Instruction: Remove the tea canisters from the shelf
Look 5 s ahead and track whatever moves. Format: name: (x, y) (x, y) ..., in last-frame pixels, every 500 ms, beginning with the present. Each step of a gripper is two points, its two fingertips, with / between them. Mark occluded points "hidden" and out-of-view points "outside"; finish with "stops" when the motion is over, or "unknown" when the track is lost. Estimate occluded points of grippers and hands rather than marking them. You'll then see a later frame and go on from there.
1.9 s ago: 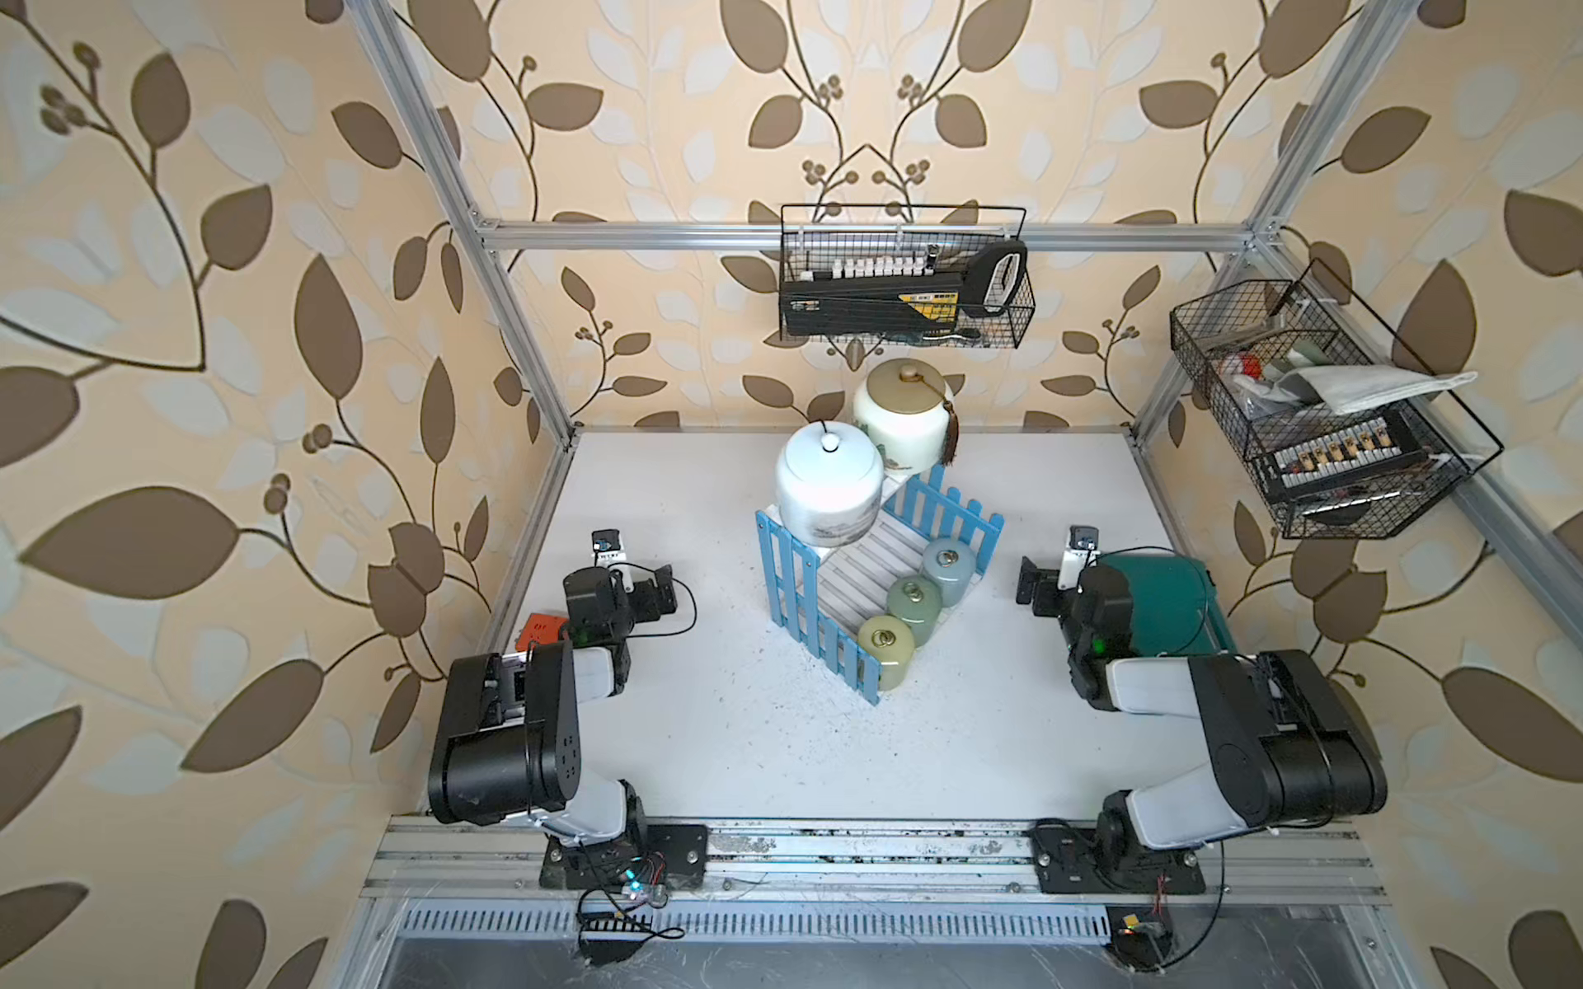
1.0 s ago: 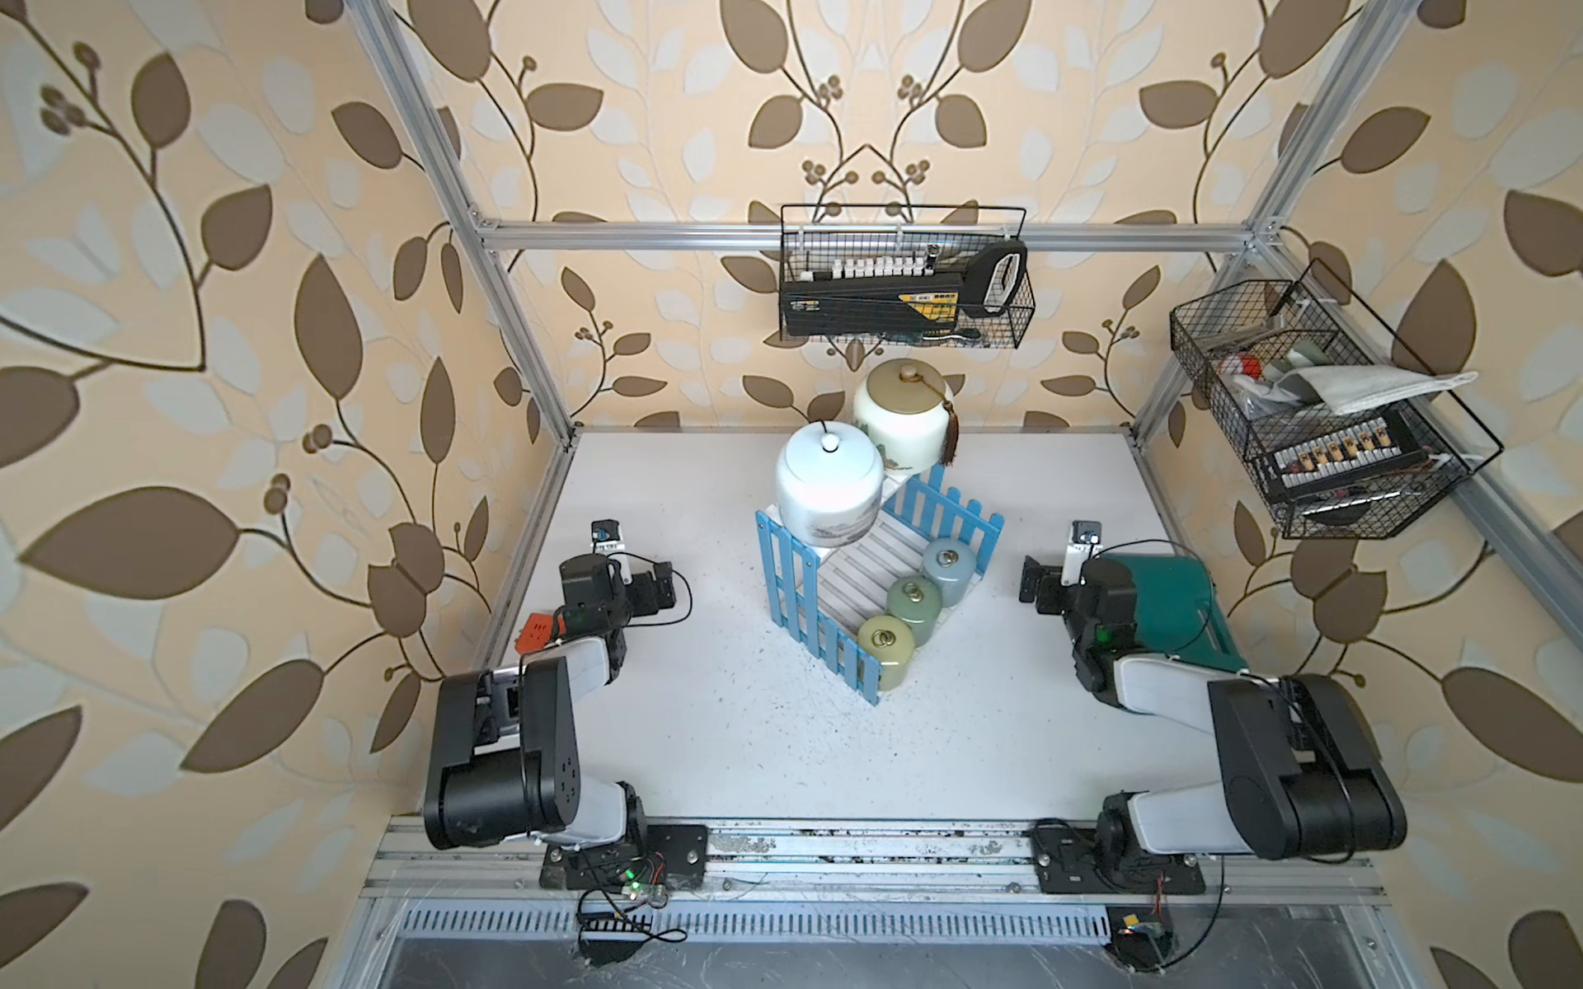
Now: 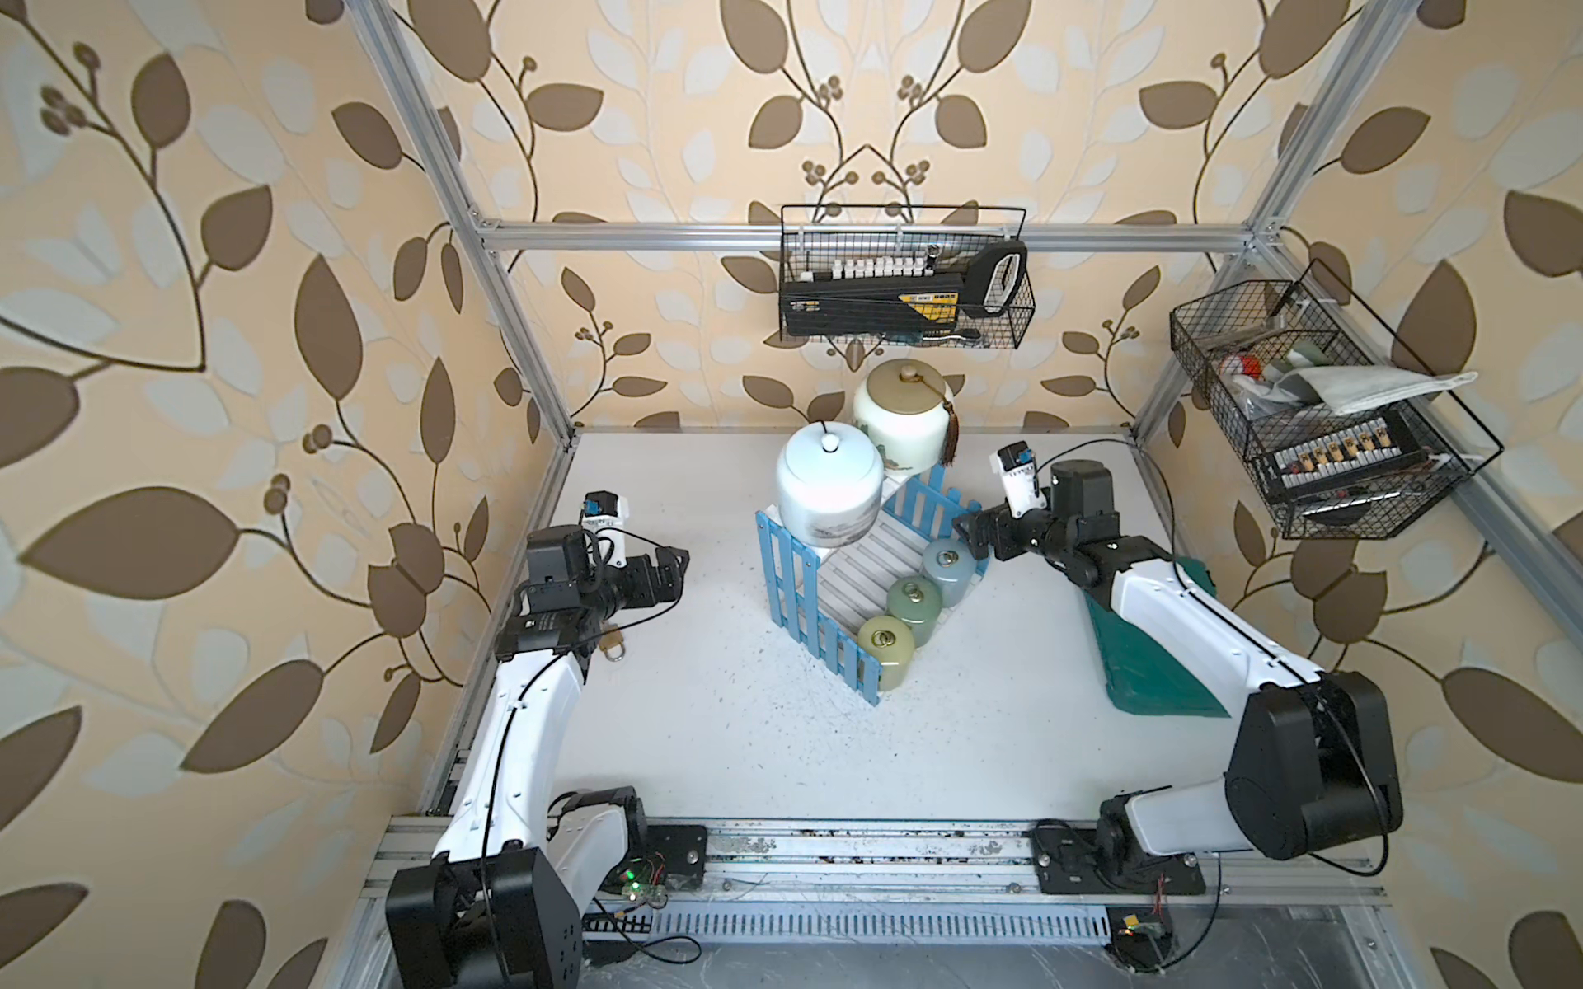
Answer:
blue and white slatted shelf: (876, 569) (876, 569) (863, 561) (867, 545) (872, 521) (873, 500) (869, 483) stops
large cream canister with tassel: (905, 415) (905, 415) (898, 413) (914, 413) (928, 407) (932, 395) (930, 382) stops
large pale blue canister: (829, 482) (829, 482) (816, 477) (815, 458) (816, 430) (816, 402) (815, 379) stops
small yellow-green canister: (883, 650) (883, 650) (868, 648) (849, 637) (829, 613) (814, 585) (804, 559) (801, 546) stops
small green canister: (913, 608) (913, 608) (900, 608) (891, 606) (880, 596) (866, 575) (856, 554) stops
small blue canister: (947, 571) (947, 571) (940, 574) (940, 581) (934, 581) (922, 571) (912, 556) stops
robot's left gripper: (627, 561)/(685, 555) (630, 561)/(688, 556) (628, 560)/(687, 556) (628, 561)/(687, 557) (629, 563)/(687, 559) (630, 561)/(689, 557) (633, 560)/(690, 557) (637, 562)/(694, 560) (650, 546)/(707, 552) (655, 540)/(715, 556) (642, 532)/(705, 557)
robot's right gripper: (956, 520)/(1006, 503) (949, 522)/(981, 510) (961, 520)/(973, 514) (971, 533)/(981, 530) (975, 539)/(983, 538) (969, 540)/(977, 540) (958, 520)/(965, 522) (948, 499)/(976, 504) (970, 477)/(1025, 478) (993, 462)/(1062, 457) (978, 379)/(1049, 371)

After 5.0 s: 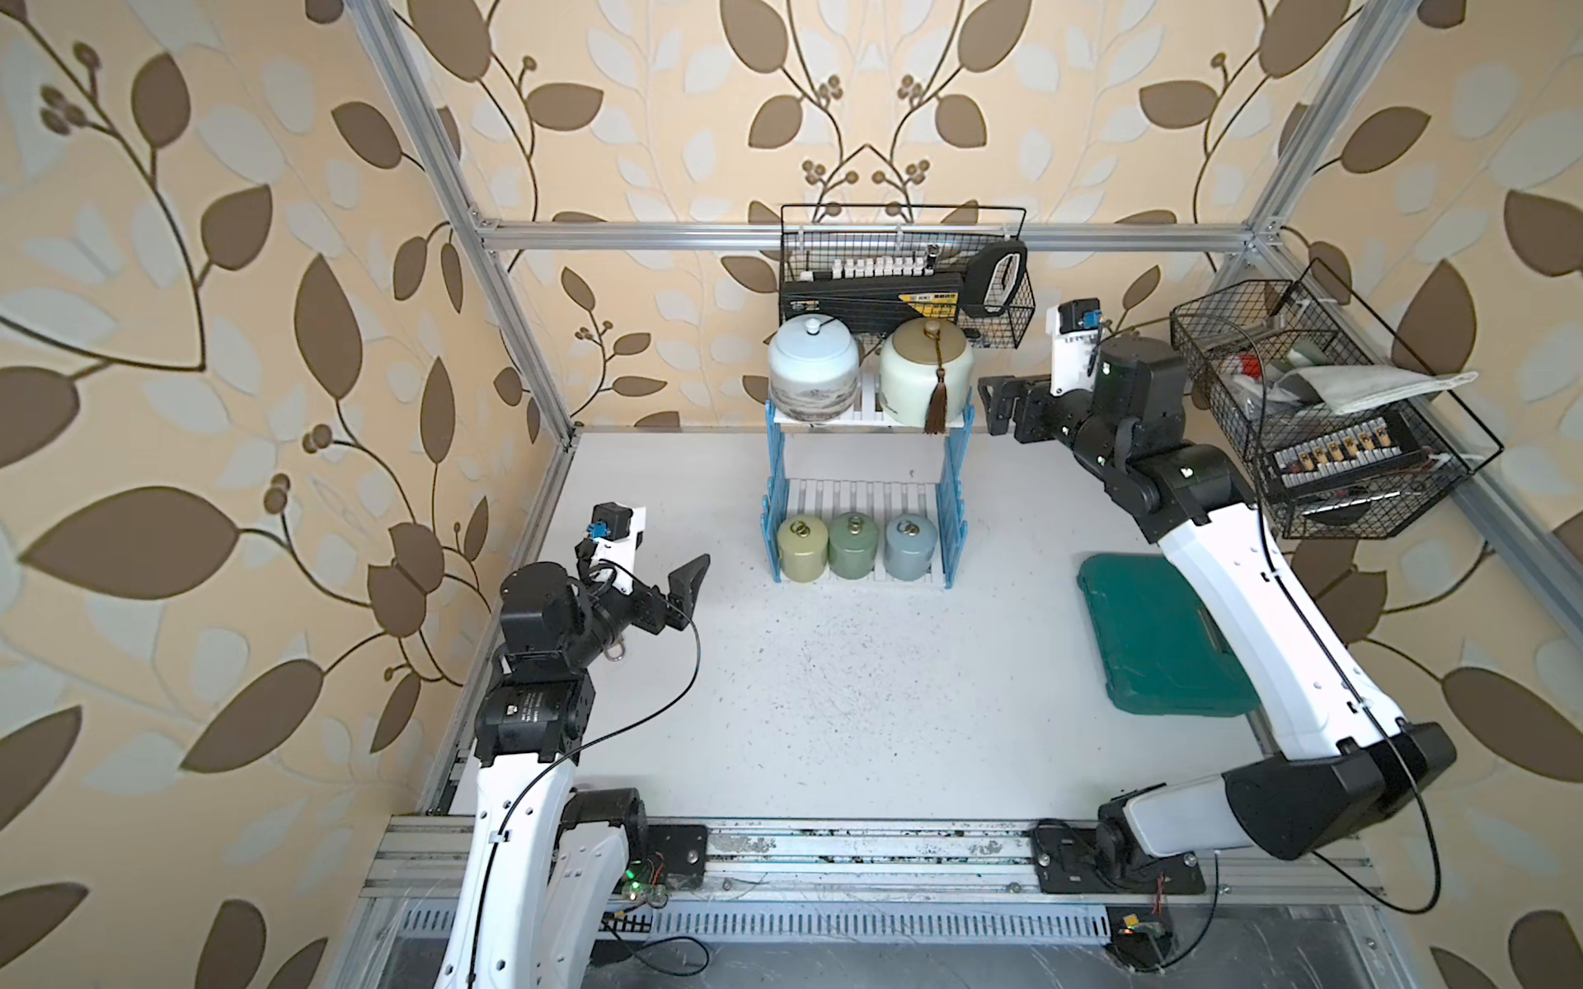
large cream canister with tassel: (925, 373) (925, 373) (925, 373) (925, 373) (925, 373) (921, 378) (941, 394) (981, 480) (1012, 567) (1019, 637) (1020, 655)
robot's right gripper: (982, 383)/(1053, 375) (914, 325)/(980, 309) (910, 332)/(949, 320) (924, 324)/(933, 322) (923, 324)/(930, 322) (920, 327)/(927, 324) (946, 341)/(954, 338) (995, 428)/(1004, 425) (1022, 526)/(1031, 523) (1028, 602)/(1036, 600) (1028, 628)/(1036, 627)

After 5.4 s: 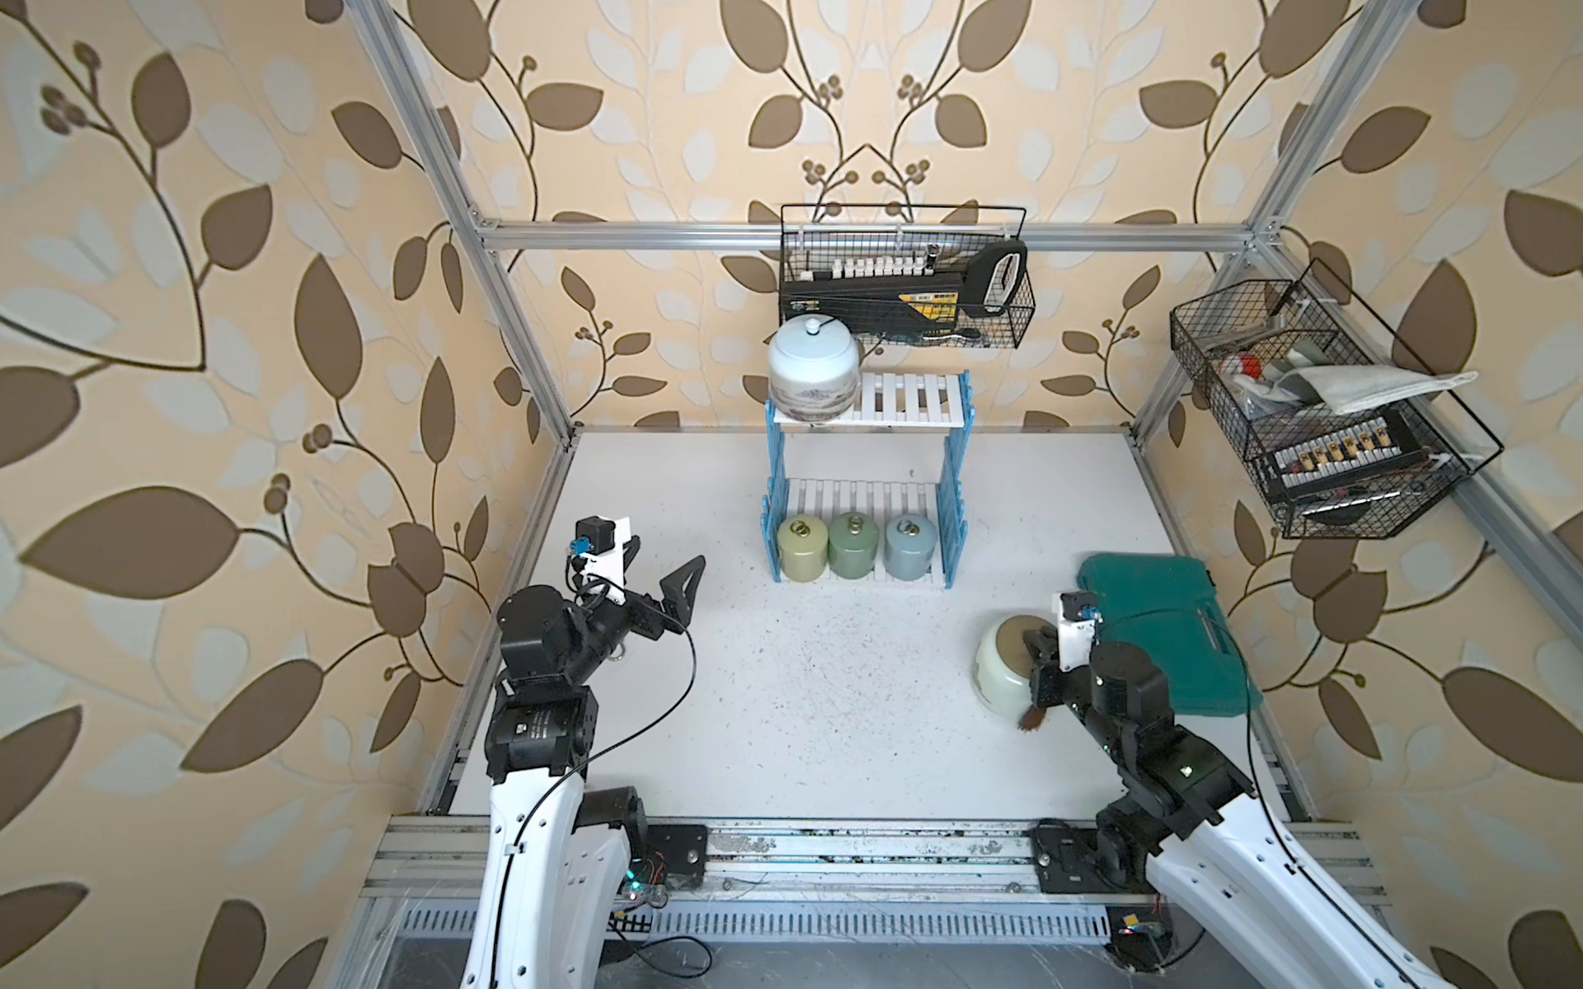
robot's left gripper: (639, 540)/(700, 559) (640, 541)/(701, 560) (643, 543)/(703, 561) (643, 527)/(705, 550) (653, 489)/(714, 514) (675, 412)/(733, 438) (722, 354)/(776, 378) (754, 305)/(806, 332) (789, 306)/(830, 331) (798, 308)/(826, 325) (815, 314)/(823, 319)
robot's right gripper: (1030, 635)/(1038, 633) (1023, 630)/(1046, 627) (1020, 608)/(1069, 602) (1030, 587)/(1103, 575) (1035, 617)/(1108, 595) (1032, 640)/(1102, 608) (1024, 655)/(1088, 611) stops

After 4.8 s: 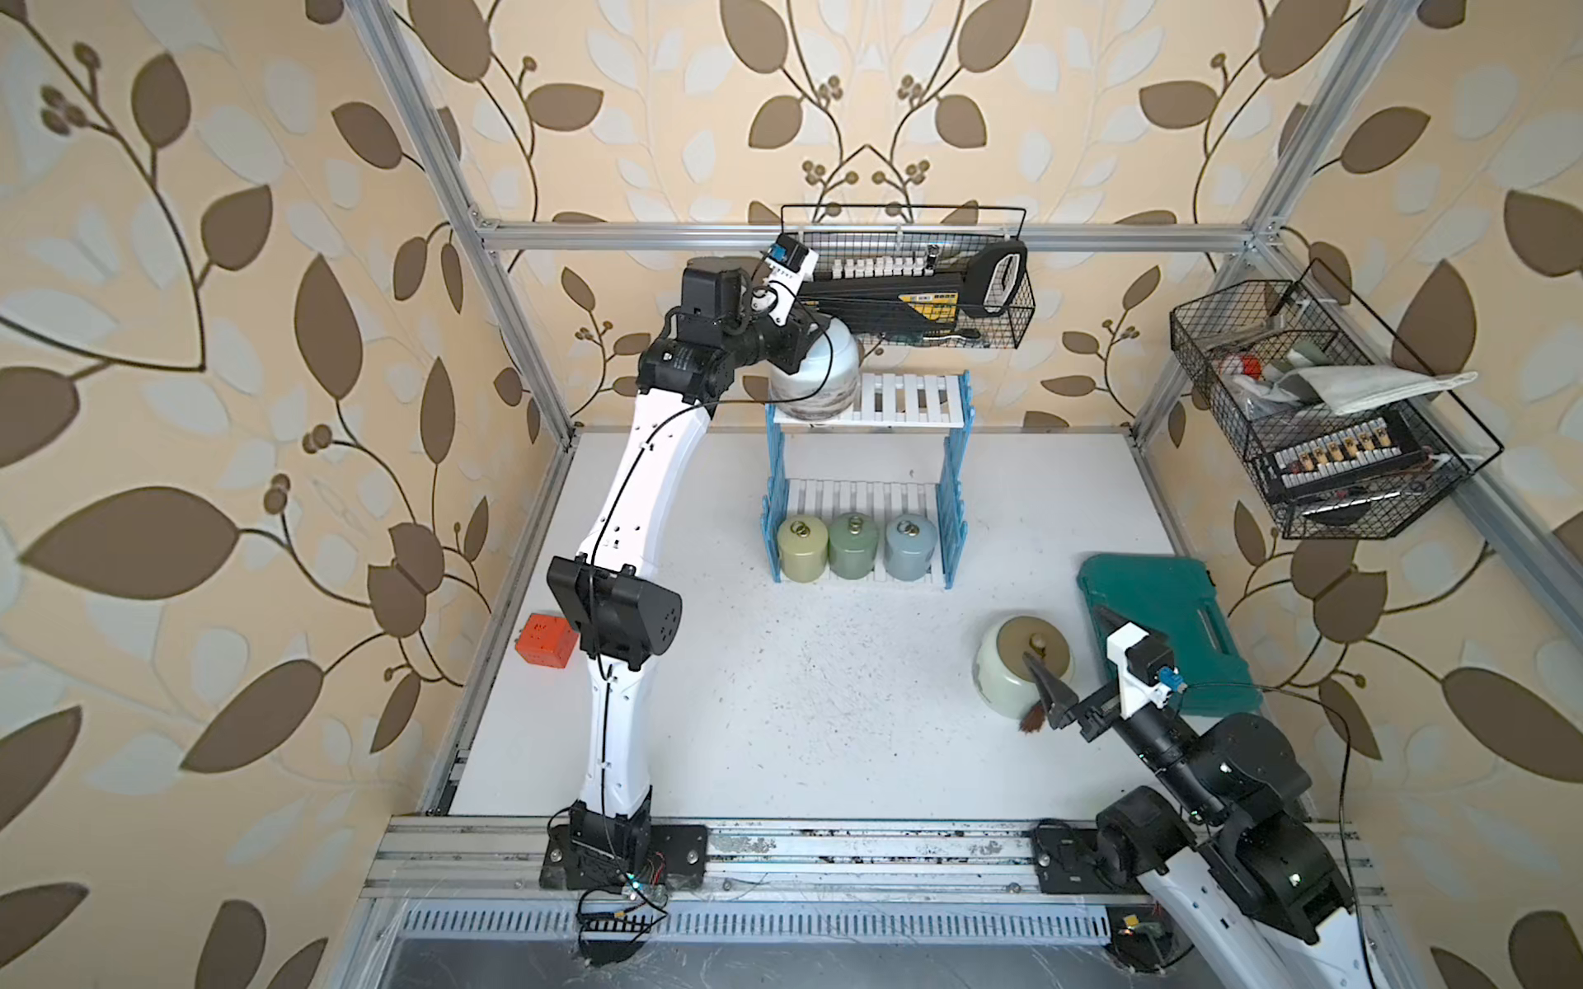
large pale blue canister: (814, 368) (814, 368) (815, 368) (825, 388) (839, 420) (861, 517) (871, 541) (893, 578) (905, 614) (920, 643) (925, 648)
robot's left gripper: (812, 313)/(825, 320) (816, 314)/(825, 319) (820, 314)/(828, 318) (832, 327)/(840, 332) (851, 365)/(858, 373) (874, 466)/(879, 475) (883, 503)/(888, 512) (908, 539)/(913, 548) (925, 584)/(930, 594) (940, 610)/(945, 620) (943, 617)/(947, 627)

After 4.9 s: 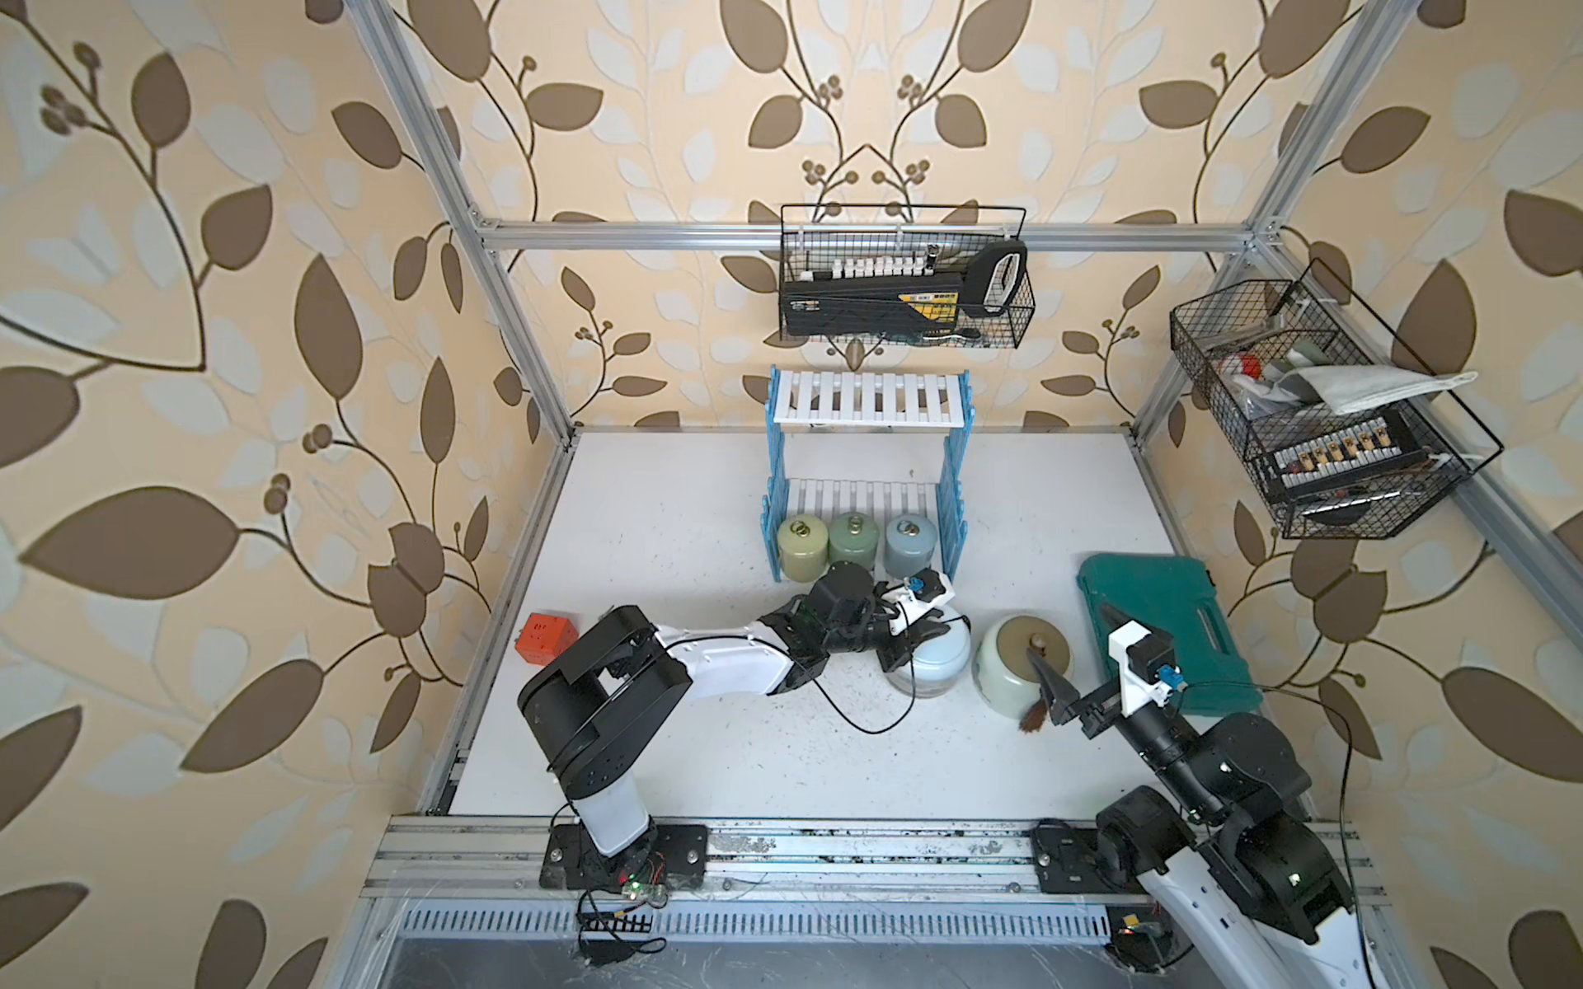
robot's left gripper: (943, 616)/(947, 626) (944, 613)/(953, 635) (933, 600)/(956, 659) (907, 604)/(931, 673) (848, 583)/(876, 648) (783, 569)/(820, 625) (707, 554)/(759, 598) (665, 574)/(724, 606) stops
robot's right gripper: (1029, 650)/(1097, 608) (1029, 650)/(1097, 608) (1030, 650)/(1097, 608) (1033, 647)/(1101, 607) (1035, 639)/(1105, 606) (1034, 607)/(1105, 584) (991, 574)/(1062, 562) (908, 552)/(980, 542) (885, 508)/(957, 518) (890, 498)/(950, 529) (888, 500)/(937, 538)

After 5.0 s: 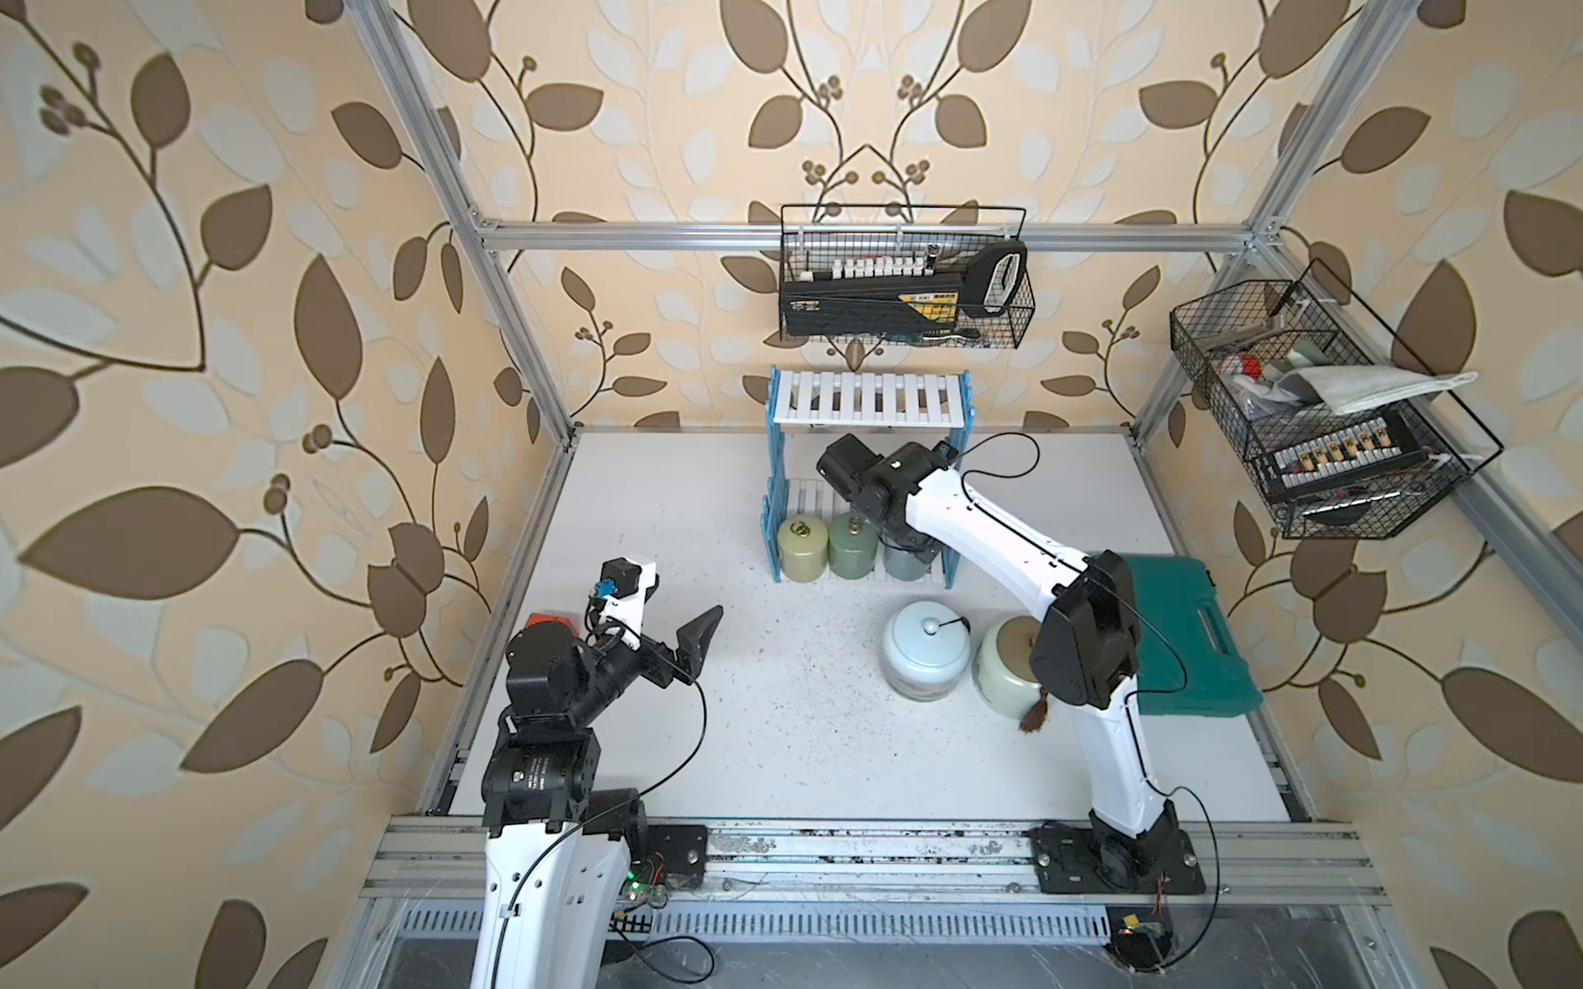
small blue canister: (908, 546) (908, 546) (908, 546) (908, 546) (906, 544) (907, 536) (912, 512) (893, 528) (868, 555) (835, 587) (806, 611)
robot's right gripper: (888, 500)/(937, 538) (894, 508)/(937, 548) (898, 512)/(939, 552) (894, 517)/(934, 556) (898, 519)/(930, 549) (901, 514)/(934, 543) (905, 483)/(943, 512) (907, 478)/(951, 506) (866, 515)/(920, 524) (801, 572)/(852, 552) (773, 631)/(813, 597)

